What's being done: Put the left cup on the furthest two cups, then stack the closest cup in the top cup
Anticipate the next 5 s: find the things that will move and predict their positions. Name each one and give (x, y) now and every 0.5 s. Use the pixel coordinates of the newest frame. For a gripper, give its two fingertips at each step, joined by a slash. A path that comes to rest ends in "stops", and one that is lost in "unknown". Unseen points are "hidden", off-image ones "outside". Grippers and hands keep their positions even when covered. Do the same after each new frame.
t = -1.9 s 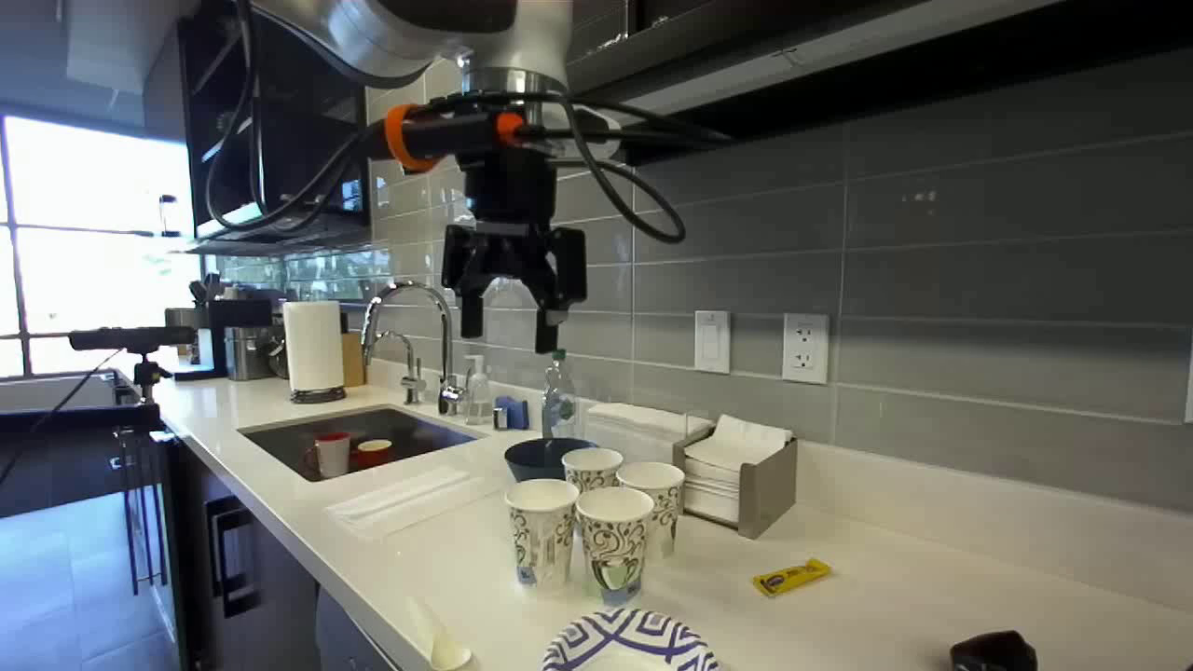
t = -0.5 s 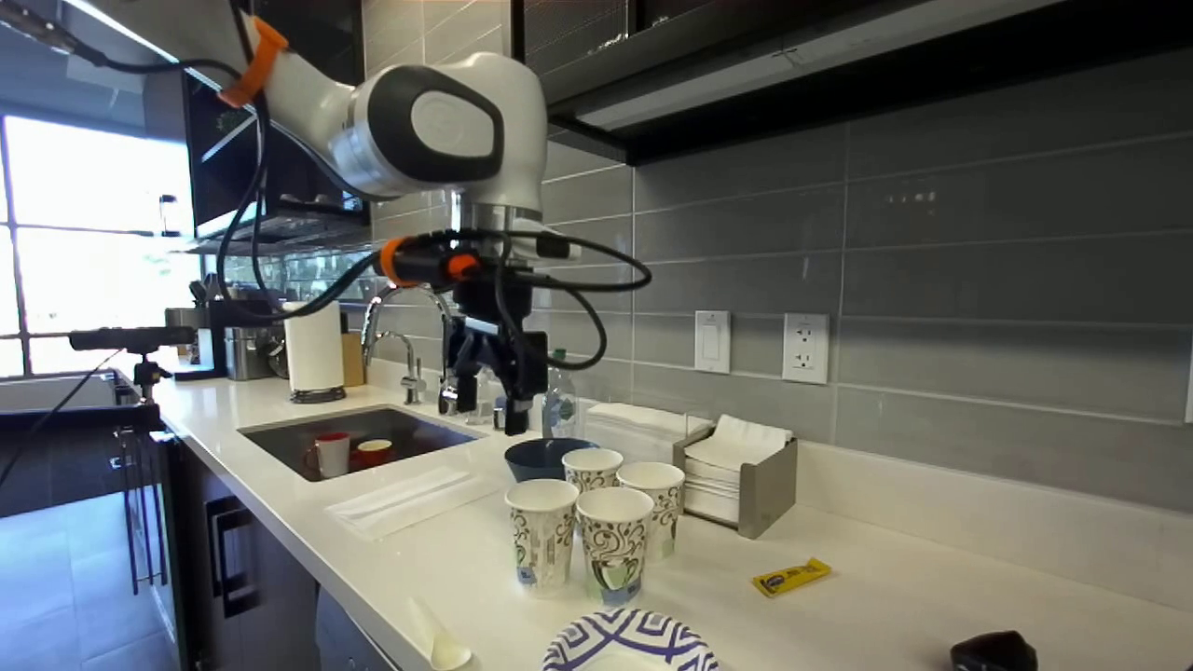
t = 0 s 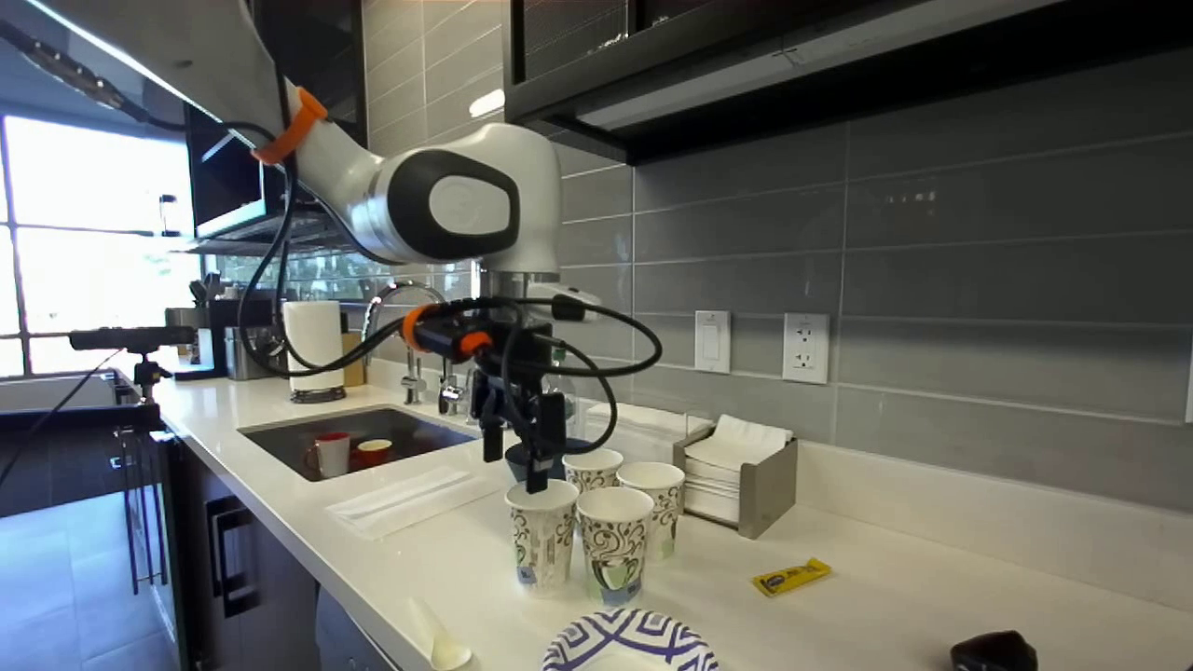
patterned paper cup: (542, 535) (542, 535) (542, 535) (540, 538) (528, 507) (521, 452) (549, 403) (582, 405) (594, 410) (601, 417) (603, 422)
gripper: (535, 489)/(495, 462) (556, 519)/(521, 487) (563, 531)/(544, 508) (554, 524)/(551, 520) (542, 495)/(541, 493) (532, 426)/(530, 425) (574, 363)/(572, 363) (605, 380)/(603, 380) (618, 387)/(616, 387) (629, 389)/(627, 388) (630, 397)/(628, 396)

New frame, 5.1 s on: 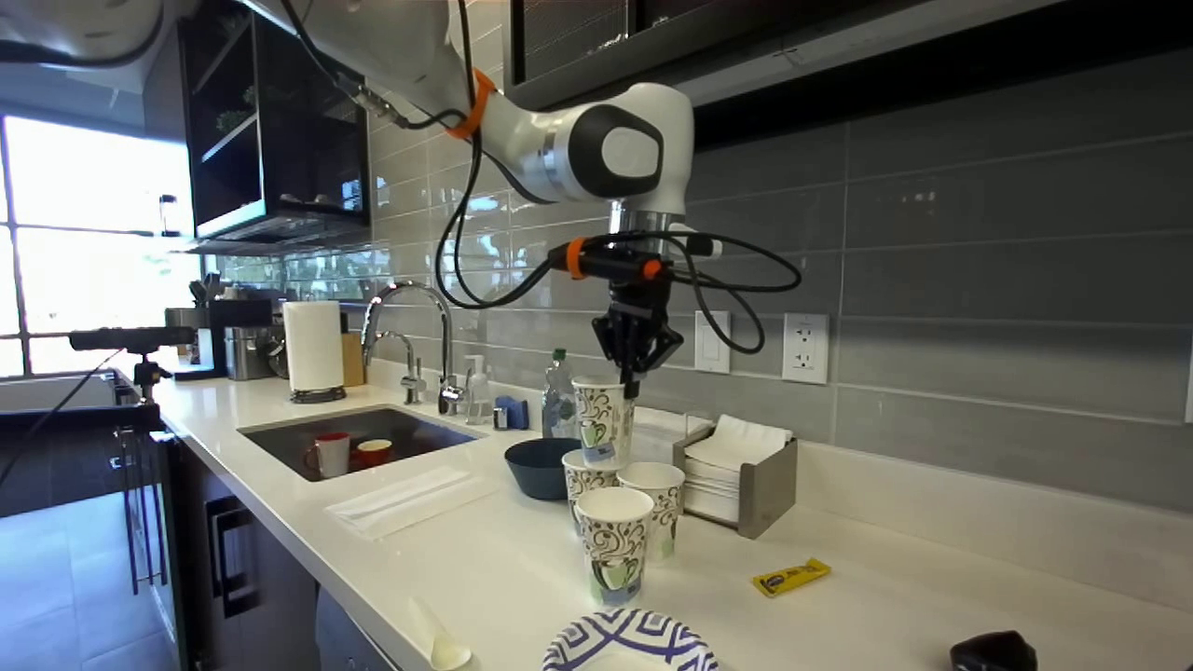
patterned paper cup: (615, 544) (615, 544) (615, 544) (615, 544) (615, 544) (615, 544) (615, 544) (615, 544) (615, 544) (627, 546) (636, 495)
gripper: (630, 399)/(628, 398) (636, 396)/(634, 395) (638, 402)/(636, 401) (650, 406)/(632, 399) (659, 390)/(614, 375) (606, 433)/(564, 407) (591, 461)/(553, 432) (640, 538)/(607, 497) (653, 574)/(628, 537) (652, 562)/(644, 549) (660, 529)/(659, 528)

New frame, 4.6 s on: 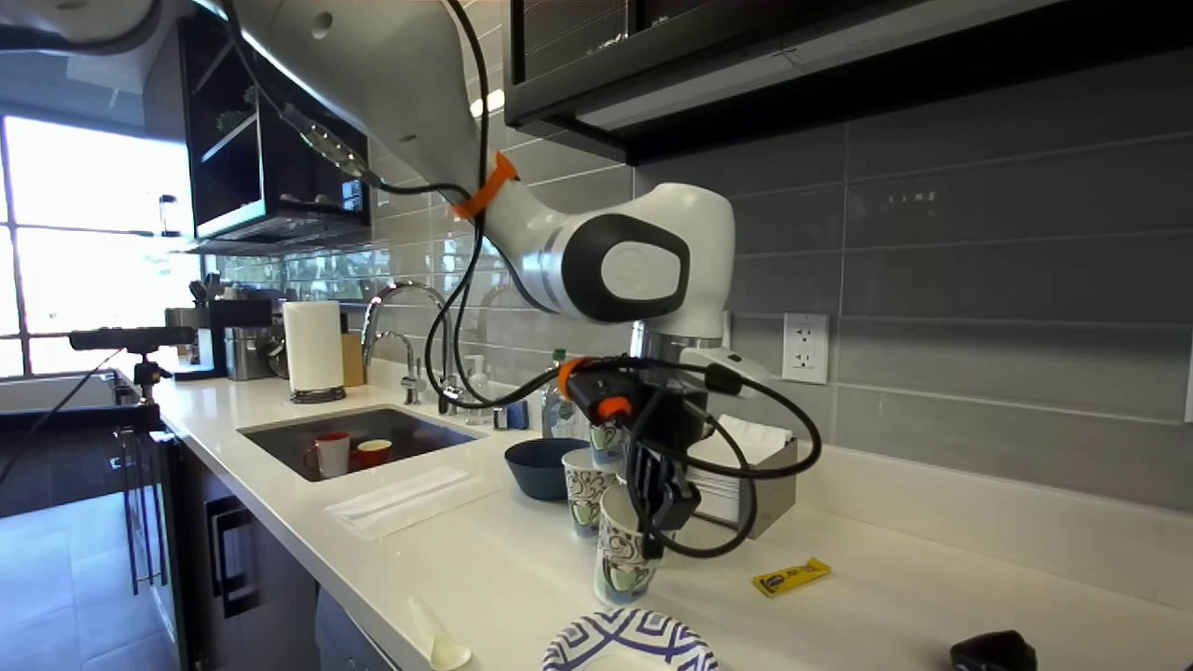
patterned paper cup: (630, 546) (638, 483) (645, 419) (652, 360) (649, 342) (634, 312) (614, 306) (603, 321) (603, 329) (604, 336) (604, 340)
gripper: (651, 558)/(646, 551) (664, 517)/(663, 516) (680, 406)/(679, 405) (670, 329)/(669, 329) (668, 310)/(667, 310) (652, 272)/(651, 272) (628, 276)/(627, 276) (620, 295)/(619, 295) (624, 303)/(623, 303) (625, 310)/(624, 310) (624, 313)/(623, 313)

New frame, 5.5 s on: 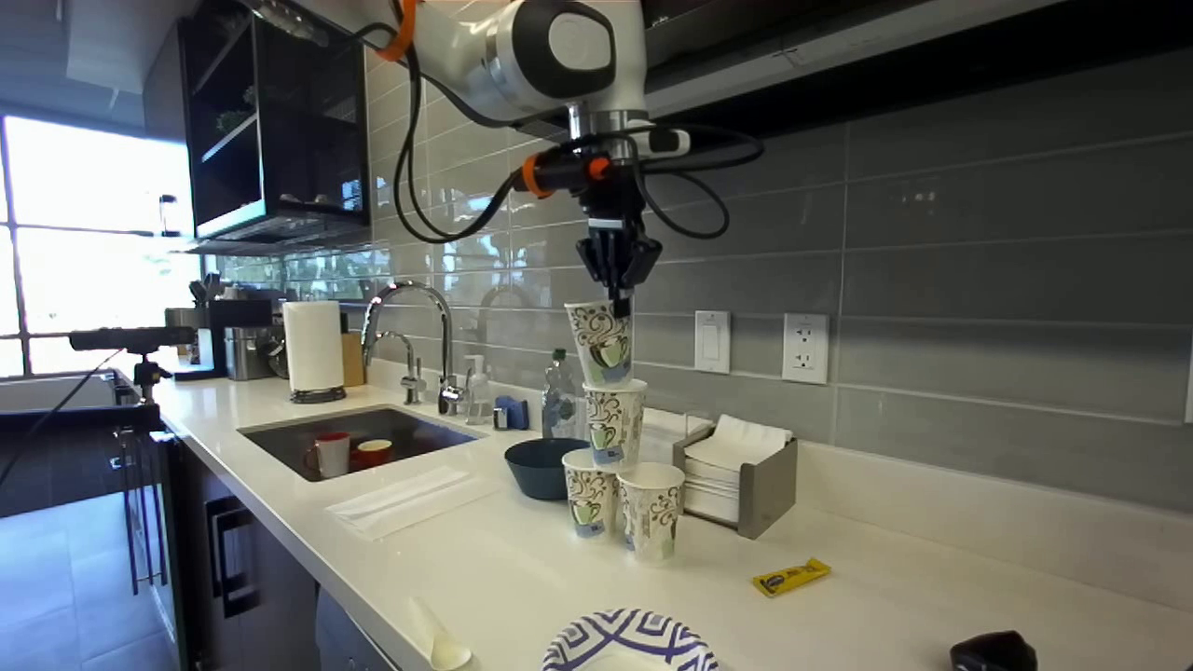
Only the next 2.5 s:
patterned paper cup: (602, 343) (613, 414) stops
gripper: (623, 318)/(621, 317) (642, 316)/(615, 310) (654, 304)/(608, 296) (654, 301)/(608, 294) (652, 290)/(602, 284) (630, 258)/(575, 259)

